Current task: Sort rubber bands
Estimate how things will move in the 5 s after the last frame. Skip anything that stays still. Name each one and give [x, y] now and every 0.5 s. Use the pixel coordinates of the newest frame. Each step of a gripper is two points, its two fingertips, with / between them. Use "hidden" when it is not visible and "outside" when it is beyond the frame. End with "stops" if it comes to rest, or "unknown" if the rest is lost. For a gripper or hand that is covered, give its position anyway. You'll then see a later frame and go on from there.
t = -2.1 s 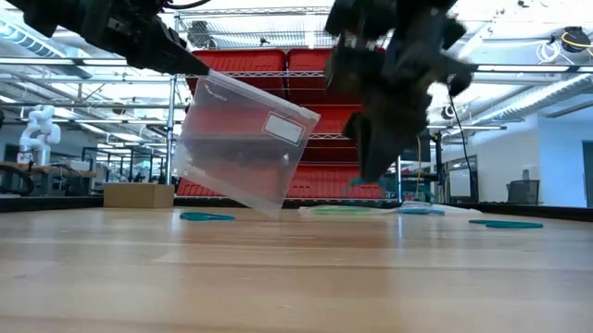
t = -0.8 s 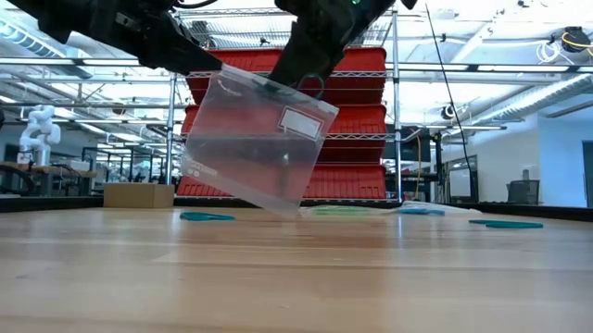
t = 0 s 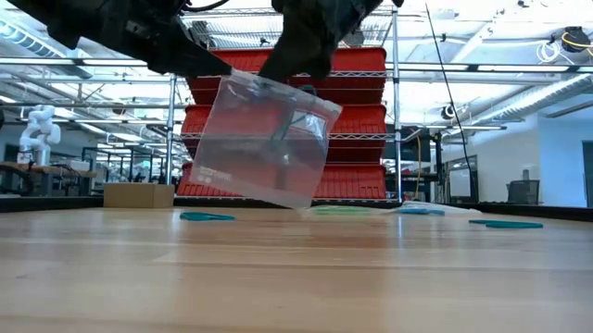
robot's right gripper: [262, 79]/[264, 86] [263, 48]/[266, 60] [299, 76]/[299, 76] [291, 79]/[291, 79] [293, 74]/[293, 74] [282, 67]/[282, 67] [387, 86]/[387, 86] [516, 197]/[512, 196] [528, 238]/[513, 220] [507, 238]/[501, 229] [500, 242]/[499, 241]

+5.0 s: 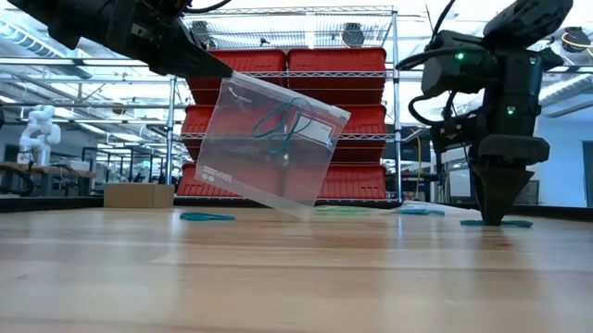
clear zip bag with white label: [271, 143] [271, 143] [271, 142] [265, 145] [257, 144] [269, 144] [261, 130] [250, 114] [246, 112] stops
teal rubber band: [284, 124] [284, 124] [284, 123] [276, 141] [270, 145] [280, 146] [274, 148] hidden hidden hidden hidden
teal rubber band: [497, 224] [422, 159] [289, 50] [279, 117] [282, 138] [285, 142] [278, 145] hidden hidden hidden hidden
teal rubber band: [207, 216] [207, 216] [207, 216] [207, 216] [207, 216] [207, 216] [207, 216] [207, 216] [208, 215] [210, 213] [215, 189]
robot's left gripper: [230, 73]/[230, 73] [231, 73]/[231, 73] [231, 72]/[231, 72] [229, 76]/[229, 76] [231, 72]/[231, 71] [232, 73]/[232, 73] [227, 69]/[227, 69] [219, 53]/[219, 53] [215, 57]/[215, 57] stops
robot's right gripper: [500, 242]/[499, 241] [426, 169]/[426, 169] [295, 41]/[295, 41] [269, 101]/[269, 101] [271, 116]/[274, 118] [295, 32]/[298, 44] [332, 56]/[333, 71] [206, 118]/[222, 129] [181, 208]/[215, 210] [207, 236]/[213, 235] [204, 195]/[204, 195]

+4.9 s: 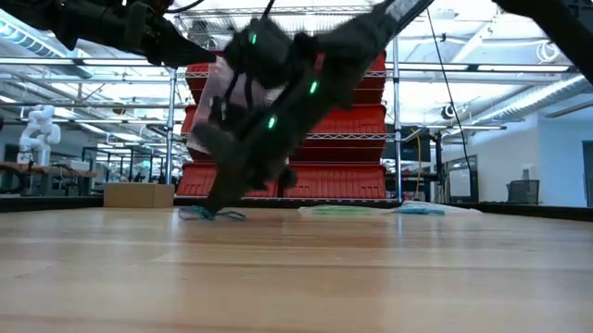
clear zip bag with white label: [243, 111] [250, 111] [260, 117] [266, 118] [267, 117] [266, 117] [266, 117] [263, 118] [253, 118] [247, 120] [257, 118]
teal rubber band: hidden [270, 134] [273, 141] [276, 143] [277, 142] [277, 142] [277, 142] [276, 145] [259, 146] [254, 153] [265, 148]
teal rubber band: hidden [273, 130] [277, 138] [280, 140] [281, 138] [281, 138] [281, 139] [280, 142] [264, 143] [258, 150] [269, 146]
teal rubber band: [211, 214] [230, 91] [263, 33] [280, 36] [289, 37] [296, 38] [285, 50] [271, 85] [265, 91] [259, 118] [241, 143]
robot's left gripper: [214, 59]/[213, 59] [213, 52]/[213, 52] [219, 61]/[219, 61] [225, 58]/[225, 58] [226, 56]/[226, 56] [226, 55]/[226, 55] [226, 55]/[226, 55] [226, 55]/[226, 55] [226, 48]/[226, 48] [227, 52]/[227, 51] [227, 57]/[227, 57]
robot's right gripper: [205, 213]/[205, 213] [211, 73]/[211, 73] outside [283, 15]/[283, 15] [294, 3]/[294, 3] [296, 13]/[296, 13] [285, 24]/[285, 24] [272, 64]/[272, 64] [260, 69]/[260, 69] [254, 79]/[261, 85] [275, 45]/[282, 55]

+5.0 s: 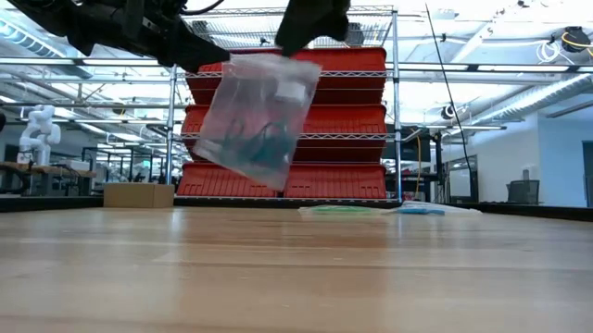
clear zip bag with white label: [257, 118] [255, 149] [251, 191] [269, 215] [262, 218] [246, 217] [230, 216] [220, 216] [204, 227] [201, 230] [231, 218]
teal rubber band: [265, 148] [270, 183] [257, 208] [262, 217] [258, 218] [239, 217] [217, 216] [197, 217] [200, 226] [202, 228] [218, 222]
teal rubber band: [269, 146] [273, 181] [263, 208] [269, 217] [264, 218] [245, 216] [223, 215] [202, 216] [208, 224] [210, 226] [223, 220]
teal rubber band: [241, 143] [252, 181] [241, 208] [250, 216] [245, 217] [227, 216] [208, 216] [186, 218] [183, 229] [183, 232] [210, 227]
robot's left gripper: [227, 57]/[227, 57] [224, 82]/[224, 82] [210, 149]/[209, 149] [224, 139]/[211, 131] [235, 185]/[231, 184] [180, 195]/[179, 195] [243, 184]/[243, 184] [198, 218]/[198, 218] [194, 201]/[194, 201] [247, 165]/[247, 165] [258, 159]/[258, 159]
robot's right gripper: [275, 45]/[282, 55] [369, 124]/[369, 124] [388, 215]/[388, 215] [372, 207]/[372, 207] [361, 233]/[361, 233] [336, 200]/[336, 200] [310, 167]/[310, 167] [296, 212]/[296, 212] [335, 188]/[335, 188] [353, 173]/[354, 174] [284, 200]/[307, 226]

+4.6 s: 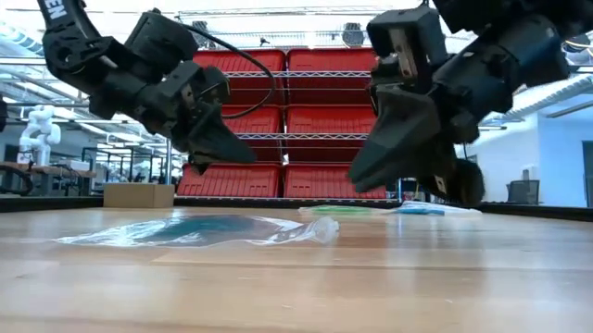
clear zip bag with white label: [201, 230] [239, 215] [277, 200] [303, 172] [305, 163] [305, 162] [310, 159] [310, 156] [304, 156] [313, 152] [312, 152]
teal rubber band: [202, 228] [222, 221] [242, 214] [264, 193] [266, 183] [266, 182] [269, 179] [271, 175] [266, 172] [279, 168] [279, 168]
teal rubber band: [210, 226] [226, 219] [242, 212] [263, 189] [266, 179] [266, 178] [269, 175] [271, 172] [266, 168] [279, 164] [279, 165]
teal rubber band: [183, 232] [216, 226] [249, 220] [276, 205] [282, 200] [282, 199] [283, 197] [286, 192] [285, 192] [302, 185] [303, 185]
robot's left gripper: [253, 161]/[253, 161] [258, 159]/[258, 159] [256, 155]/[256, 155] [257, 119]/[256, 116] [277, 110]/[274, 99] [275, 117]/[273, 110] [277, 111]/[276, 111] [279, 105]/[279, 105] [281, 102]/[281, 102] stops
robot's right gripper: [350, 176]/[353, 182] [271, 207]/[292, 229] [292, 205]/[292, 205] [310, 117]/[310, 117] [312, 113]/[312, 113] [309, 111]/[309, 111] [298, 90]/[300, 92] [280, 77]/[285, 87] [286, 93]/[287, 93] [296, 96]/[297, 97] [286, 73]/[294, 77]

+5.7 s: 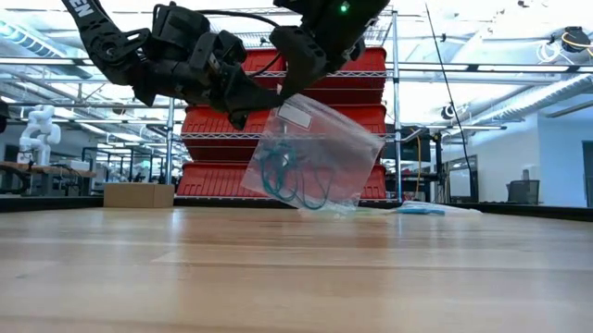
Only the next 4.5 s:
clear zip bag with white label: [311, 153] [300, 147] [289, 141] [285, 138] [279, 152] [256, 187] [243, 201] [245, 202] [248, 207] [248, 207]
teal rubber band: [279, 169] [268, 160] [257, 150] [252, 145] [248, 161] [235, 195] [230, 210] [235, 210] stops
teal rubber band: [279, 166] [268, 156] [258, 146] [253, 141] [249, 157] [234, 193] [228, 209] [233, 209] stops
teal rubber band: [304, 186] [291, 179] [278, 173] [275, 169] [273, 185] [256, 205] [249, 211] [255, 211] stops
robot's left gripper: [282, 101]/[282, 101] [281, 100]/[281, 100] [278, 84]/[278, 84] [273, 70]/[273, 70] [270, 79]/[270, 79] [236, 160]/[236, 160] [216, 179]/[216, 179] [218, 175]/[218, 176] [227, 122]/[230, 122] [217, 138]/[216, 137]
robot's right gripper: [283, 94]/[288, 92] [297, 101]/[298, 101] [318, 117]/[318, 116] [344, 133]/[344, 132] [362, 134]/[362, 133] [398, 99]/[400, 96] [398, 93]/[401, 90] stops

